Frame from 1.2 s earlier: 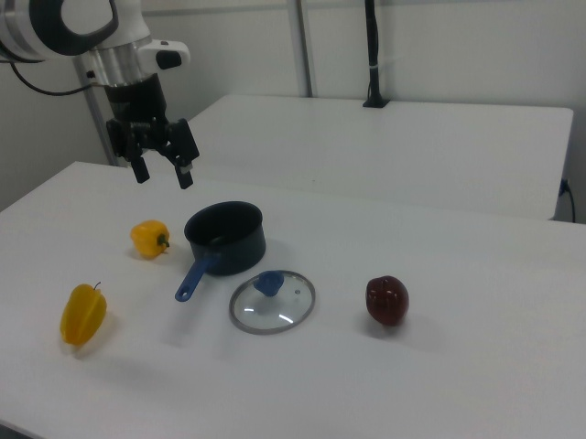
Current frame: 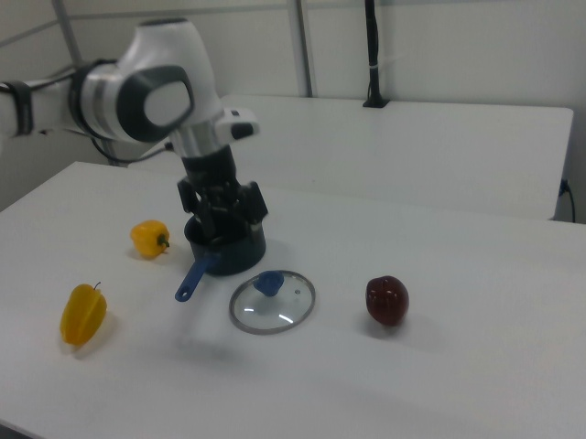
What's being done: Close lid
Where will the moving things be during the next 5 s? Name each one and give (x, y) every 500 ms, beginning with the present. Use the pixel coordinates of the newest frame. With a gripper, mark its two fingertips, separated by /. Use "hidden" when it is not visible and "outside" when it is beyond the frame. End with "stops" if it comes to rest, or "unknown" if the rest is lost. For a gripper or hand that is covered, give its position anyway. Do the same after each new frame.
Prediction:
glass lid with blue knob: (272, 302) (272, 302) (272, 302) (271, 302) (272, 294) (273, 269) (262, 240) (227, 209) (226, 214) stops
gripper: (256, 240)/(215, 234) (290, 272)/(250, 266) (288, 288)/(249, 281) (287, 285)/(251, 279) (285, 286)/(258, 281) (282, 278)/(256, 274) (282, 216)/(256, 213) (234, 193)/(209, 194) (235, 198)/(211, 199) stops

